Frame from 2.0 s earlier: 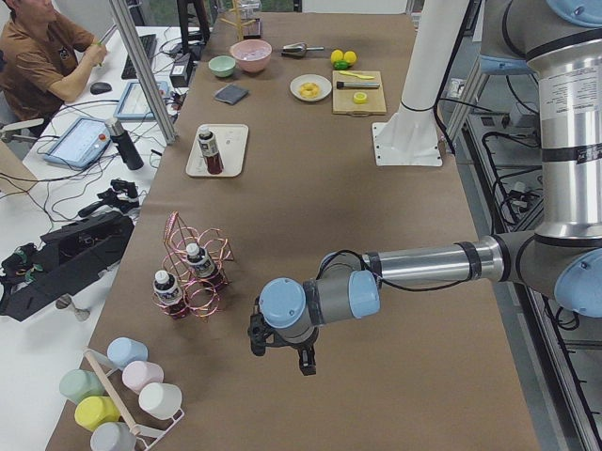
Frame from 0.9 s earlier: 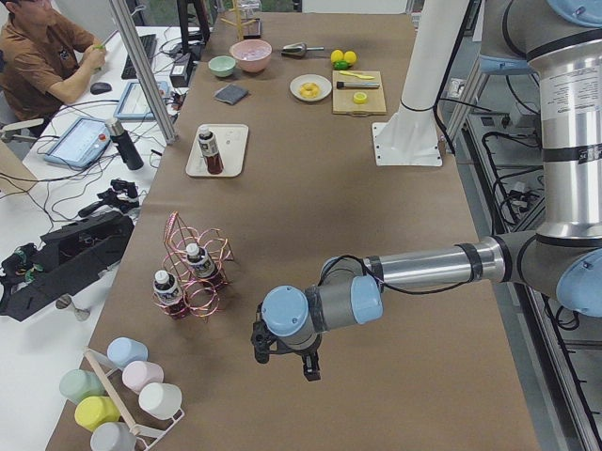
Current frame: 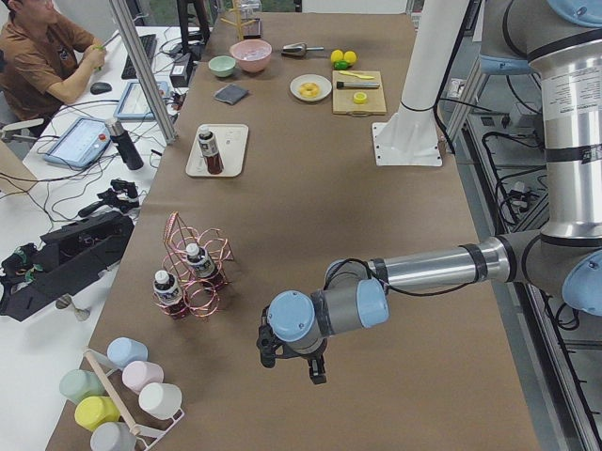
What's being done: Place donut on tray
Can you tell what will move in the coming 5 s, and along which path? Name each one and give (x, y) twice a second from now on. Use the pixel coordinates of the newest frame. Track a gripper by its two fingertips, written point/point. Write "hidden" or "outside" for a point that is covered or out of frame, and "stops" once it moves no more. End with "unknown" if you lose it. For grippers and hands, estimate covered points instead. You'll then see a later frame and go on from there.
round white plate: (310, 87) (310, 87) (310, 87) (310, 87) (310, 87) (310, 87) (310, 87) (310, 87) (309, 88) (305, 89) (299, 91)
yellow glazed donut: (309, 89) (309, 89) (309, 89) (309, 89) (309, 89) (309, 89) (309, 89) (309, 89) (307, 90) (302, 92) (294, 94)
left gripper (far arm): outside outside outside (293, 19)/(293, 15) (293, 30)/(294, 26) (293, 49)/(294, 45) (295, 65)/(297, 60) (300, 75)/(301, 71) (304, 82)/(305, 79) stops
right gripper (near arm): (319, 382)/(317, 377) (320, 382)/(318, 377) (321, 382)/(319, 377) (322, 383)/(320, 377) (322, 382)/(320, 377) (321, 381)/(319, 375) (319, 379)/(317, 374) (317, 378)/(315, 373) (316, 377)/(314, 371) (314, 374)/(312, 368) (312, 371)/(310, 365)

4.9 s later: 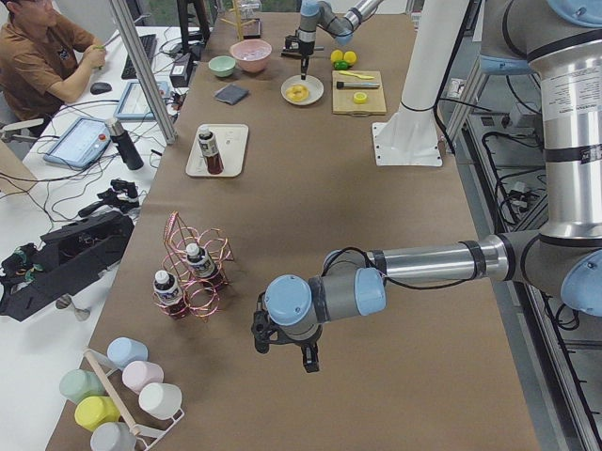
round white plate: (302, 90) (285, 97) (267, 104) (243, 117) (224, 126) (217, 132) (217, 137) (217, 142) stops
yellow glazed donut: (297, 93) (281, 100) (263, 107) (237, 119) (219, 127) (213, 133) (214, 137) (215, 141) stops
left gripper (far arm): (303, 80)/(304, 78) (290, 85)/(291, 84) (275, 92)/(277, 90) (255, 106)/(257, 105) (239, 117)/(242, 116) (232, 121)/(238, 120) (230, 118)/(240, 117) (228, 116)/(243, 114) (234, 96)/(250, 93) (247, 67)/(260, 62) (263, 48)/(271, 44)

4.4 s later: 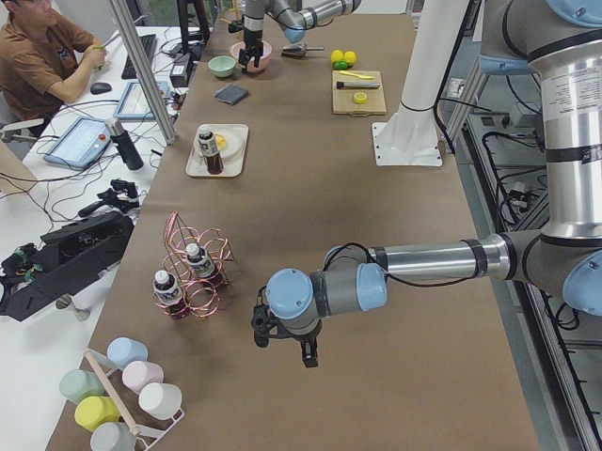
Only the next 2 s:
left gripper (far arm): (244, 71)/(257, 67) (259, 53)/(268, 48) (275, 34)/(280, 30) (289, 17)/(291, 13) (289, 15)/(291, 11)

